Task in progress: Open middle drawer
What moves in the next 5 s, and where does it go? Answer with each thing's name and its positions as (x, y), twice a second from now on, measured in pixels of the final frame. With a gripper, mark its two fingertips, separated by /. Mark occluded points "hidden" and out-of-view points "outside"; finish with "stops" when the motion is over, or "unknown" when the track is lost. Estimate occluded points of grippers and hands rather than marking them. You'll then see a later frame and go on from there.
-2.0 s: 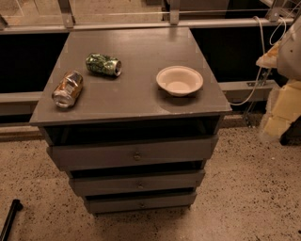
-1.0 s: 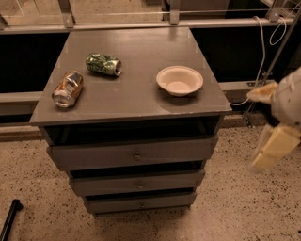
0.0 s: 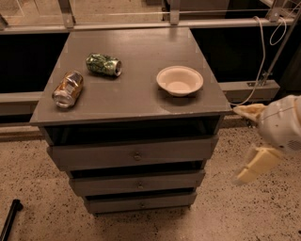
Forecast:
robot gripper: (234, 110)/(237, 182) (204, 142)/(206, 209) (192, 156)/(192, 218) (190, 159)/(190, 218) (188, 161)/(189, 218) (187, 164)/(189, 218) (186, 166)/(189, 217) (177, 170)/(185, 218) (167, 174)/(181, 219) (163, 167)/(174, 210) (164, 163)/(169, 200)

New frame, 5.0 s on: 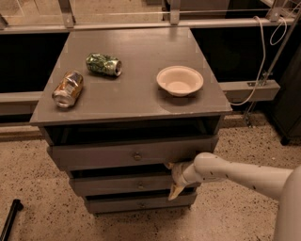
grey wooden drawer: (138, 180) (138, 181) (138, 183) (138, 189) (139, 193) (139, 193) (139, 193) (139, 193) (139, 193) (139, 194) (139, 197)
robot gripper: (164, 163)/(169, 200) (160, 168)/(165, 195) (160, 176)/(165, 203) (163, 185)/(169, 212) (167, 195)/(173, 220) (167, 189)/(173, 214) (167, 185)/(170, 202) (168, 185)/(168, 188) (165, 185)/(166, 189) (164, 189)/(166, 193) (166, 196)/(167, 201)

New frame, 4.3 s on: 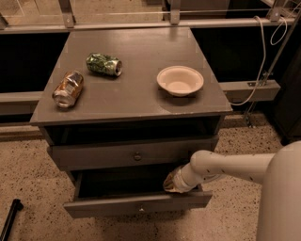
grey wooden drawer: (139, 193) (139, 196) (139, 199) (139, 201) (139, 201) (139, 201) (140, 204) (140, 206) stops
robot gripper: (164, 186)/(165, 190) (165, 194)/(167, 198) (166, 201)/(168, 206) (165, 204)/(167, 208) (159, 198)/(160, 201) (151, 201)/(152, 205) (147, 211)/(149, 214) (149, 213)/(151, 217) stops

